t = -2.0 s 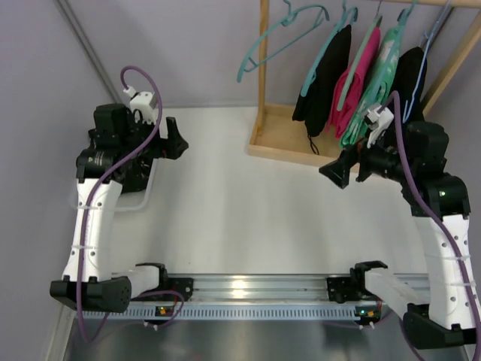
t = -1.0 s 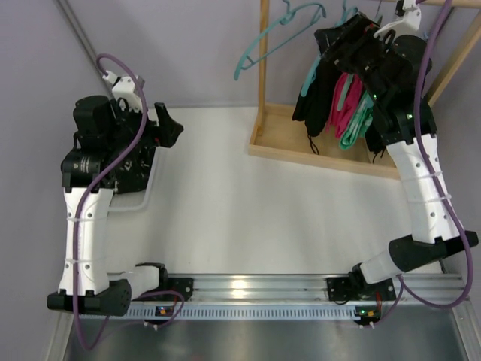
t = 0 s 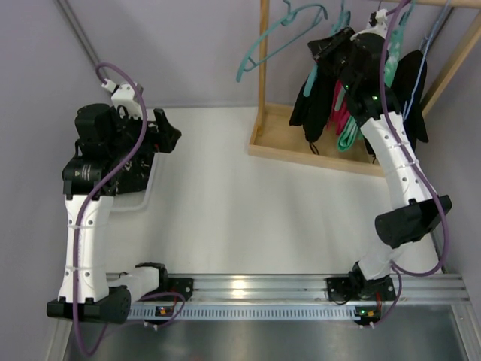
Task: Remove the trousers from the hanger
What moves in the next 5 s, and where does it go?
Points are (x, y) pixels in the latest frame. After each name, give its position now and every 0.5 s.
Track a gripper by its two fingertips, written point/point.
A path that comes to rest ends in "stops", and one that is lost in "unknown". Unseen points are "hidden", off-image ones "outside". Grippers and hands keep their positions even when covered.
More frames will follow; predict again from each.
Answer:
black drawstring trousers: (319, 89) (312, 77) (308, 78) (317, 87) (320, 122) (323, 138) (325, 140) (324, 136) (326, 131) stops
teal plastic hanger: (327, 47) (318, 43) (320, 51) (335, 67) (343, 97) (342, 107) (345, 108) (347, 104) (349, 99) stops
robot's left gripper: (151, 129)/(179, 133) (150, 127)/(179, 132) (148, 125)/(177, 129) (169, 138)/(193, 152) (206, 153)/(224, 179) (272, 166)/(284, 198) (300, 157)/(316, 185) (306, 146)/(324, 173) (301, 145)/(319, 170) (299, 137)/(318, 159) (305, 145)/(306, 145)
robot's right gripper: (312, 43)/(313, 44) (304, 37)/(304, 37) (304, 44)/(304, 45) (320, 73)/(320, 73) (329, 100)/(329, 100) (327, 106)/(327, 106) (331, 106)/(331, 106) (333, 100)/(333, 101) stops

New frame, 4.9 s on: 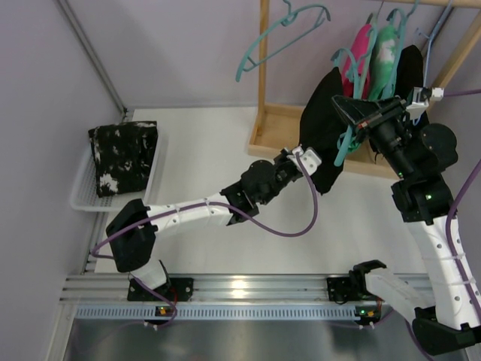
black drawstring trousers: (323, 131) (314, 131) (304, 139) (298, 131) (289, 118) (232, 87) (110, 99) (119, 106) (111, 95) (79, 108) (43, 151)
teal plastic hanger: (349, 99) (343, 106) (327, 122) (320, 136) (316, 144) (313, 161) (311, 168) stops
robot's left gripper: (306, 145)/(306, 146) (293, 134)/(293, 134) (283, 110)/(283, 110) (275, 65)/(276, 65) (262, 46)/(262, 46) (201, 3)/(201, 3) outside outside outside outside outside
robot's right gripper: (335, 98)/(335, 98) (331, 104)/(331, 105) (317, 125)/(317, 125) (308, 143)/(308, 143) (306, 151)/(306, 151) (302, 165)/(302, 165) (301, 176)/(301, 176) stops

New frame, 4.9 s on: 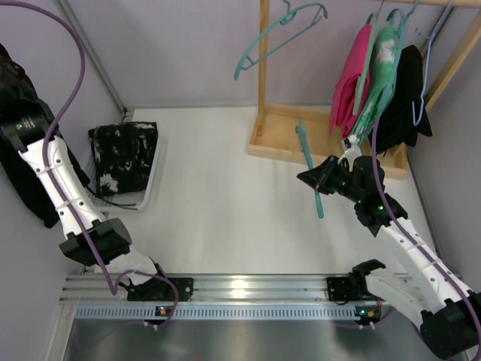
black drawstring trousers: (34, 150) (81, 153) (99, 164) (115, 166) stops
teal plastic hanger: (310, 167) (310, 167) (310, 167) (312, 157) (319, 140) (320, 130) (326, 86) (325, 50) (320, 38) (313, 40) (304, 41)
robot's left gripper: outside outside (31, 113)/(31, 113) (97, 123)/(98, 123) (99, 136)/(124, 137) (97, 86)/(132, 95) (178, 99)/(201, 116) (196, 106)/(219, 124) (191, 108)/(214, 127) (188, 115)/(212, 133) (187, 116)/(210, 133)
robot's right gripper: (300, 175)/(300, 175) (299, 175)/(300, 175) (299, 175)/(300, 175) (300, 168)/(300, 168) (309, 154)/(309, 154) (308, 140)/(309, 140) (309, 95)/(309, 95) (308, 51)/(308, 51) (305, 35)/(305, 35) (297, 43)/(297, 43) (286, 45)/(287, 46)

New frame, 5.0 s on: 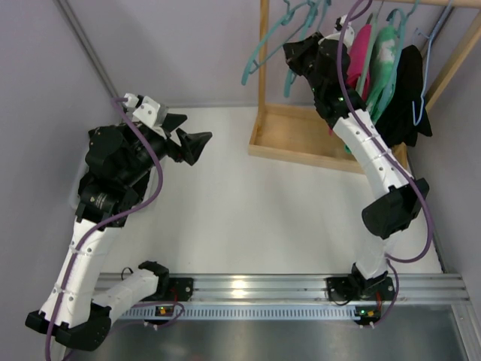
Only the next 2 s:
robot's left gripper: (186, 115)/(210, 133) (186, 115)/(210, 132) (183, 115)/(211, 133) (188, 134)/(214, 147) (181, 152)/(207, 163)
robot's right gripper: (286, 45)/(286, 46) (277, 43)/(284, 49) (284, 45)/(303, 59) (296, 76)/(317, 83) (302, 158)/(325, 146)

